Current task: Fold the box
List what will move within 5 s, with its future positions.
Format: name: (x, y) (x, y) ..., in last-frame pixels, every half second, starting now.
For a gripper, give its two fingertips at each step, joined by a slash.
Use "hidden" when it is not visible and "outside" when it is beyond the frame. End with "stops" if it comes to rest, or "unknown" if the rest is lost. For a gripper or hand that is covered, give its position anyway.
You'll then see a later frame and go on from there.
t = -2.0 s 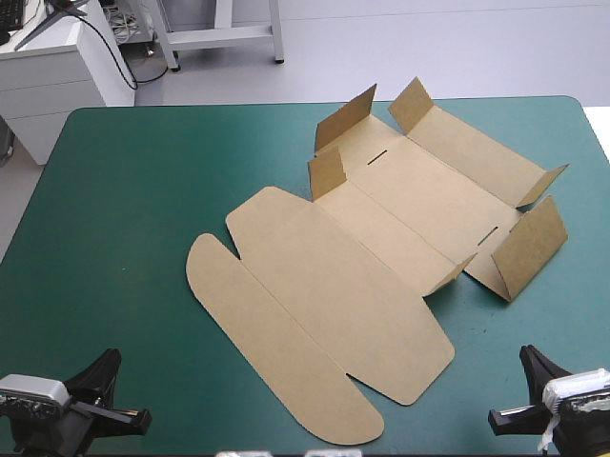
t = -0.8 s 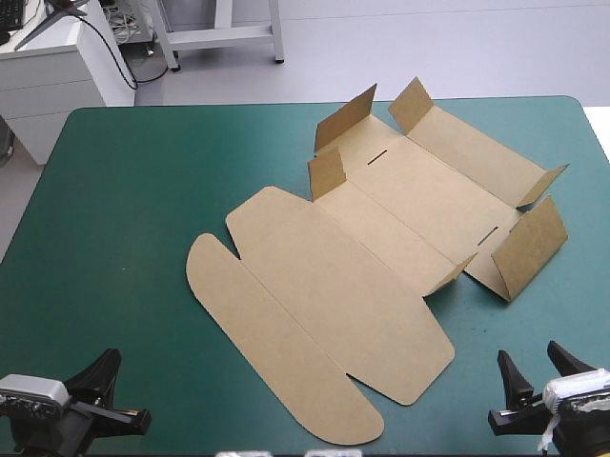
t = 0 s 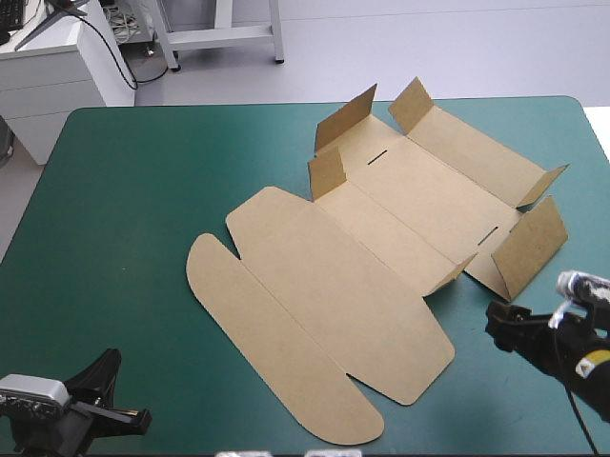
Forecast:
brown cardboard box: (376, 255) (376, 255) (376, 255) (372, 254) (333, 249) (324, 269) (315, 289) (310, 296) stops
right gripper: (490, 310)/(526, 310) (457, 262)/(483, 258) (439, 260)/(470, 276) (445, 267)/(455, 272) (420, 228)/(426, 230) (387, 219)/(392, 219) (354, 210)/(359, 209) (328, 205)/(331, 201) (314, 205)/(315, 198) (308, 203)/(317, 191) (337, 190)/(358, 179)

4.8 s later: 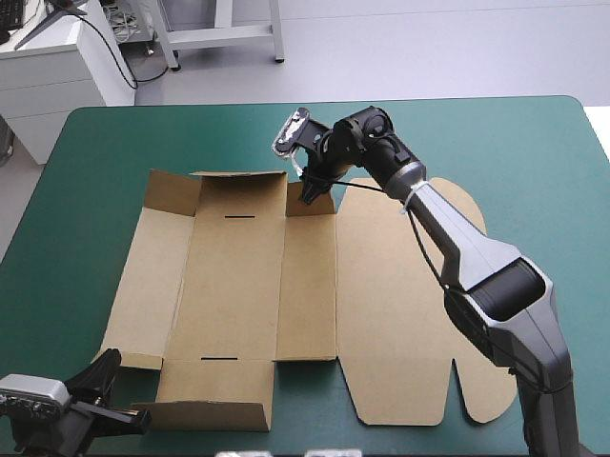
brown cardboard box: (309, 294) (309, 294) (309, 294) (309, 294) (309, 294) (310, 294) (313, 293) (313, 290) (318, 279) (330, 286) (348, 307)
left gripper: (111, 349)/(117, 350) (89, 347)/(138, 351) (93, 341)/(150, 345) (153, 283)/(166, 297) (127, 281)/(144, 288) (140, 301)/(161, 307) (156, 308)/(172, 316) (151, 303)/(161, 309) (154, 275)/(160, 279) (179, 231)/(184, 234) (223, 206)/(227, 210)
right gripper: (305, 200)/(322, 184) (372, 179)/(399, 173) (436, 246)/(465, 241) (491, 318)/(504, 316) (493, 351)/(499, 348) stops

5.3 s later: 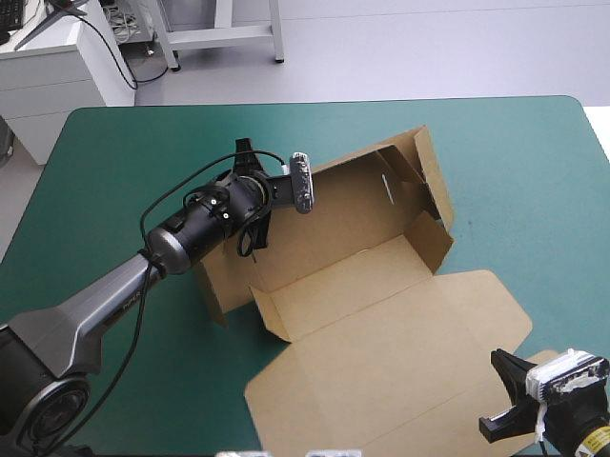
brown cardboard box: (366, 310) (345, 310) (342, 314) (343, 318) stops
left gripper: (259, 192)/(261, 197) (264, 181)/(266, 186) (263, 193)/(265, 198) (262, 206)/(263, 212) (264, 210)/(265, 216) stops
right gripper: (493, 353)/(499, 349) (493, 352)/(499, 349) (493, 352)/(499, 348) (493, 352)/(501, 348) (494, 350)/(509, 344) (492, 329)/(518, 323) (483, 259)/(529, 258) (465, 166)/(484, 148) (460, 171)/(480, 168) (456, 200)/(477, 199) (441, 220)/(465, 223)

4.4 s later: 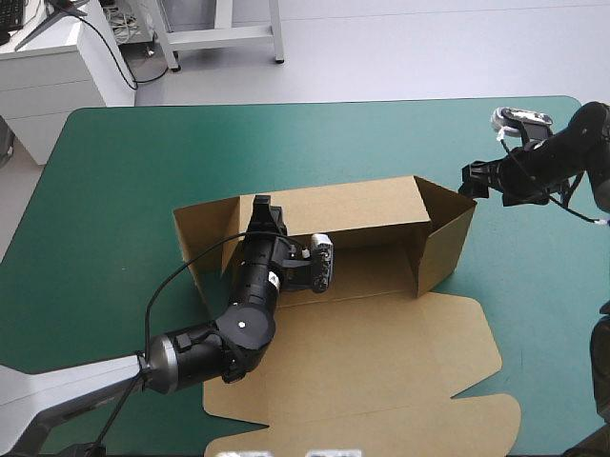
brown cardboard box: (345, 320) (344, 320) (344, 320) (344, 320) (346, 323) (347, 324) (345, 323) (349, 313) (344, 288) (341, 279) (340, 282)
left gripper: (265, 212)/(266, 218) (265, 212)/(266, 218) (266, 212)/(267, 218) (267, 212)/(268, 218) (271, 212)/(272, 217) (274, 210)/(274, 218) (277, 207)/(277, 220) (308, 214)/(304, 240) (315, 234)/(310, 263) (256, 193)/(267, 218) (144, 131)/(163, 156)
right gripper: (460, 194)/(480, 193) (445, 214)/(469, 216) (429, 234)/(457, 239) (413, 250)/(445, 256) (395, 254)/(435, 251) (395, 253)/(433, 247) (413, 244)/(431, 239) (412, 226)/(422, 223) (411, 197)/(419, 194) (412, 187)/(419, 184) (412, 189)/(419, 186)

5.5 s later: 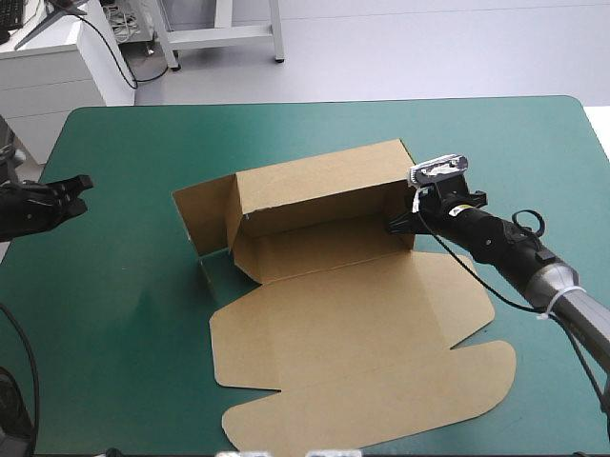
brown cardboard box: (339, 297) (347, 296) (343, 309) (343, 322) (341, 323) (340, 325) (338, 326) (338, 326) (338, 324) (334, 310) (321, 272)
left gripper: (90, 182)/(86, 207) (82, 194)/(92, 214) (83, 192)/(94, 211) (90, 193)/(103, 210) (90, 193)/(103, 210) (90, 193)/(102, 210) (90, 192)/(102, 209) (91, 192)/(103, 209) (92, 195)/(104, 209) (98, 203)/(106, 208) (100, 203)/(107, 208)
right gripper: (405, 201)/(413, 198) (416, 187)/(424, 185) (417, 201)/(425, 199) (402, 214)/(412, 212) (402, 207)/(417, 204) (402, 200)/(421, 197) (397, 201)/(425, 196) (379, 232)/(422, 226) (390, 235)/(415, 230) (406, 221)/(414, 219) (420, 190)/(429, 189)

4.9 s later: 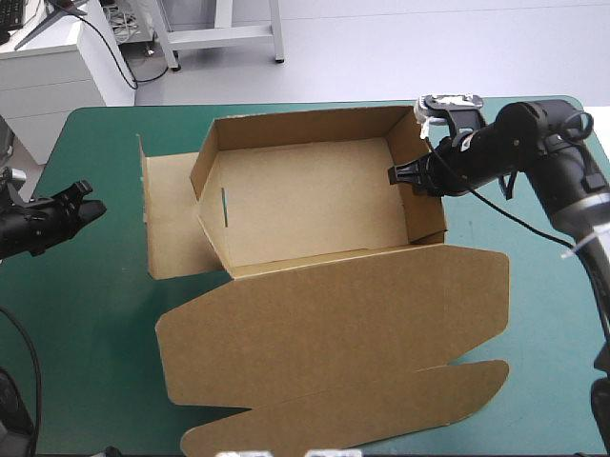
brown cardboard box: (322, 274) (319, 265) (321, 261) (331, 257) (347, 255) (348, 256) (331, 259) (308, 261) (299, 265) (299, 267) (306, 267)
left gripper: (98, 203)/(106, 208) (106, 204)/(112, 208) (138, 208)/(143, 213) (180, 207)/(183, 211) (221, 199)/(222, 204) (231, 192)/(232, 199) (232, 196)/(233, 204) (223, 197)/(225, 205) (217, 195)/(219, 202) (217, 192)/(220, 200) (221, 189)/(224, 196)
right gripper: (417, 192)/(426, 191) (429, 184)/(437, 182) (424, 180)/(433, 178) (423, 175)/(431, 173) (425, 171)/(434, 169) (424, 171)/(433, 169) (404, 173)/(412, 171) (385, 173)/(393, 171) (375, 171)/(384, 170) stops

